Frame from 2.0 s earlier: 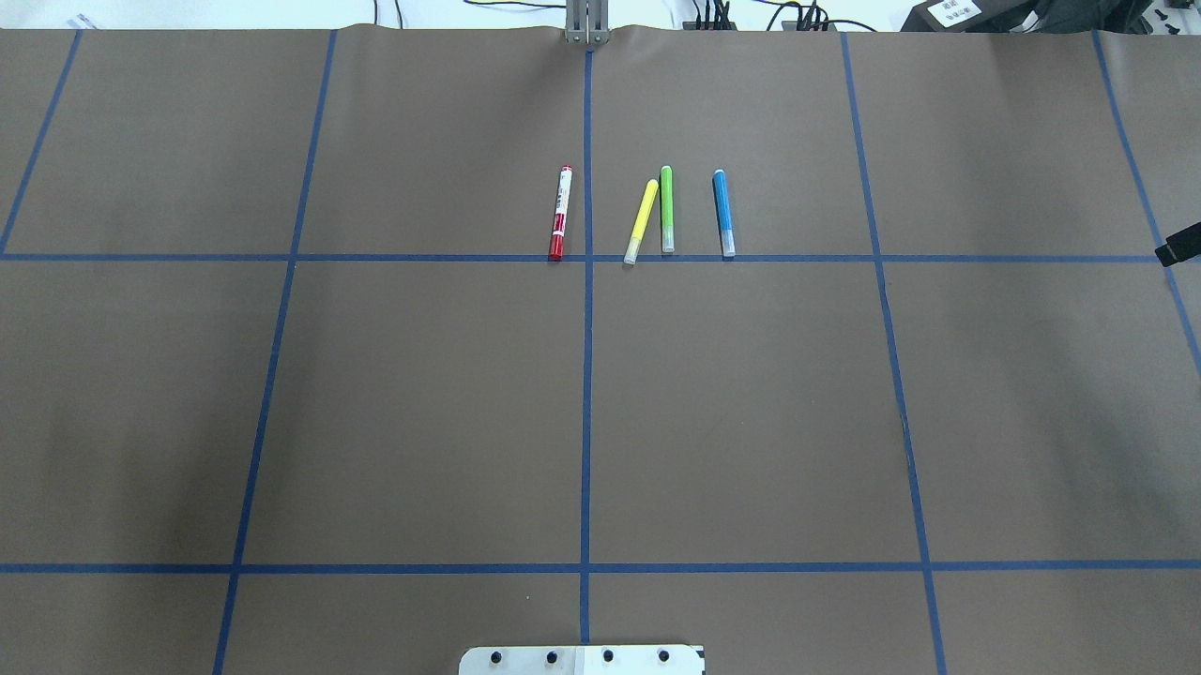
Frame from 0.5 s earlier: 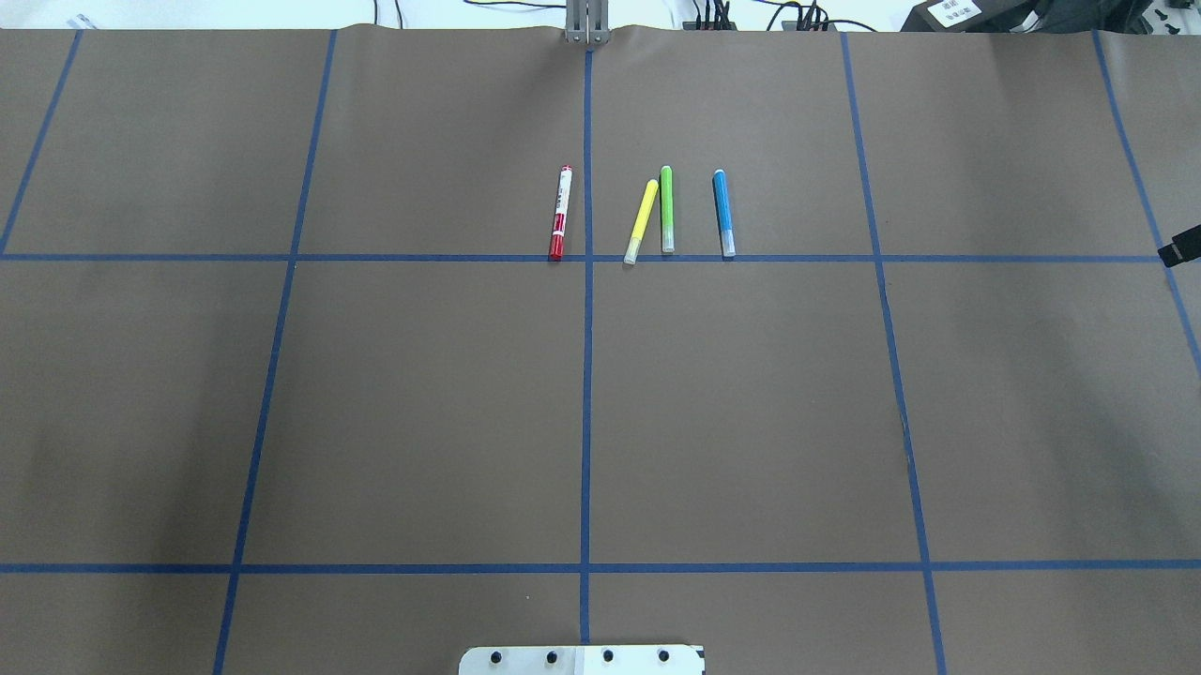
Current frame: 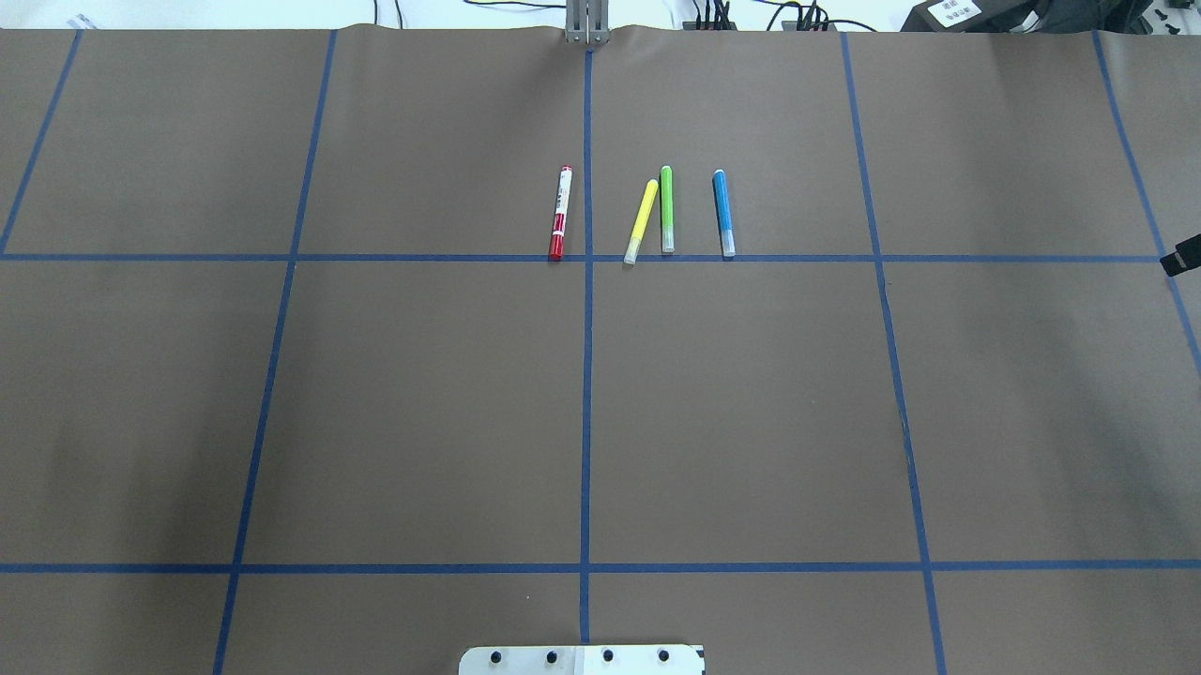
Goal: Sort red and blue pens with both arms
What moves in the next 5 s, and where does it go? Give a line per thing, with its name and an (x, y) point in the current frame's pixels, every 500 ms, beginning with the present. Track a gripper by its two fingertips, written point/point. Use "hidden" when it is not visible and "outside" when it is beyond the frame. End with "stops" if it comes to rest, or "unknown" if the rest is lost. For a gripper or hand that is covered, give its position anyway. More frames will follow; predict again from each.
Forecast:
robot's left gripper: outside outside outside outside (27, 280)/(83, 291) (246, 254)/(304, 263) (418, 252)/(478, 262) (494, 235)/(551, 247) (531, 225)/(582, 236) (540, 227)/(585, 237) (548, 234)/(586, 243)
robot's right gripper: (1164, 269)/outside (1172, 276)/outside (1168, 283)/outside (1155, 290)/outside (1147, 291)/outside (1124, 298)/(1181, 282) (1103, 294)/(1160, 279) (1092, 299)/(1149, 284) (1084, 303)/(1141, 287) (1081, 304)/(1138, 288) (1076, 309)/(1133, 292)

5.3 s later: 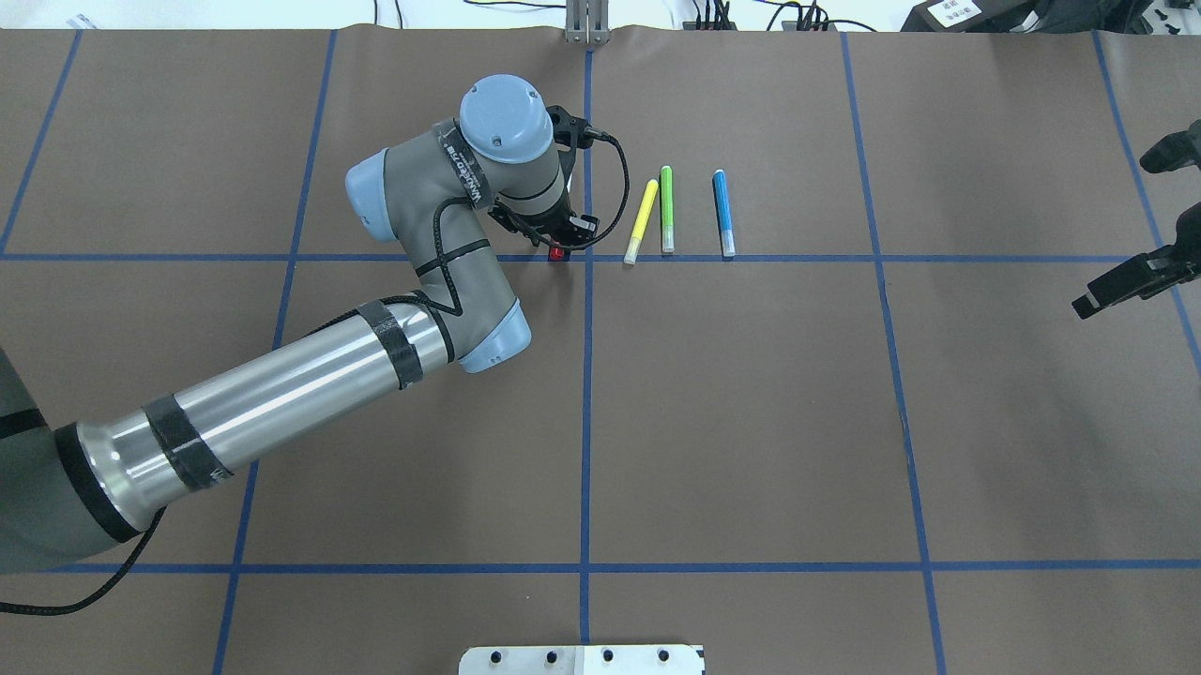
red and white marker: (561, 214) (559, 202) (462, 200) (332, 198) (266, 190) (262, 188) (258, 186) (258, 186) (253, 189) (171, 220) (103, 244)
blue marker: (724, 214) (724, 214) (724, 214) (724, 214) (724, 214) (724, 214) (724, 214) (721, 211) (729, 192) (785, 174) (856, 181)
robot's left gripper: (553, 237)/(582, 244) (565, 232)/(576, 235) (475, 239)/(486, 240) (334, 238)/(346, 237) (269, 241)/(282, 240) (270, 239)/(283, 238) (272, 239)/(284, 238) (273, 239)/(285, 237) (271, 239)/(284, 238) (212, 282)/(224, 280) (64, 329)/(77, 324)
robot's right gripper: (1075, 311)/(1133, 293) (1065, 301)/(1123, 284) (925, 265)/(989, 255) (774, 254)/(840, 247) (711, 238)/(770, 234) (711, 239)/(754, 235) (707, 245)/(747, 242) (717, 245)/(736, 244) (724, 226)/(735, 226) (789, 204)/(800, 206) (830, 208)/(841, 210)

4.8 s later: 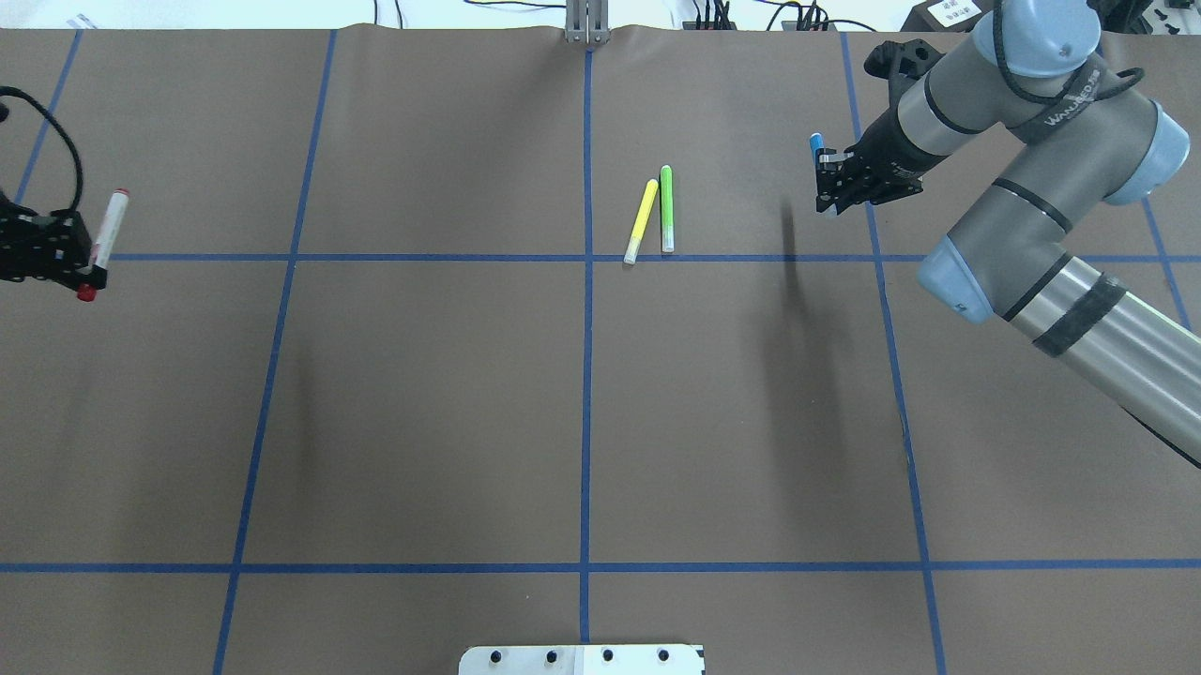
blue marker: (824, 174) (890, 187) (956, 200) (1008, 213) (1048, 227) (1085, 239) (1091, 246) (1096, 250) (1099, 254) (1100, 255) (1102, 263)
robot's left gripper: (137, 301)/(149, 298) outside outside outside outside outside outside outside outside outside outside
robot's right gripper: (820, 206)/(831, 208) (841, 209)/(852, 211) (931, 206)/(941, 211) (1023, 259)/(1033, 264) (1080, 268)/(1090, 274) (1083, 271)/(1093, 278) (1087, 278)/(1098, 285) (1092, 282)/(1102, 288) stops

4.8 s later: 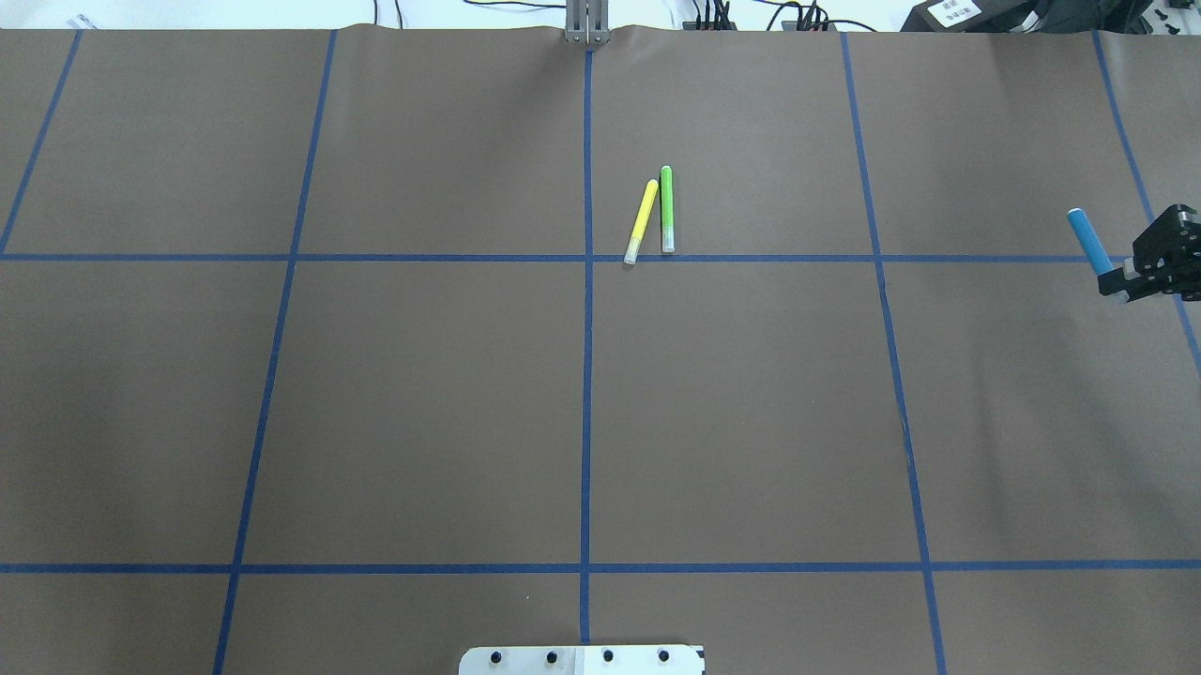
blue marker: (1100, 255) (1110, 268) (1148, 269) hidden hidden hidden hidden hidden hidden hidden hidden
robot's right gripper: (1095, 288)/(1105, 295) (1108, 307)/(1117, 315) (1141, 313)/(1152, 319) (1199, 307)/outside outside outside outside outside outside outside outside

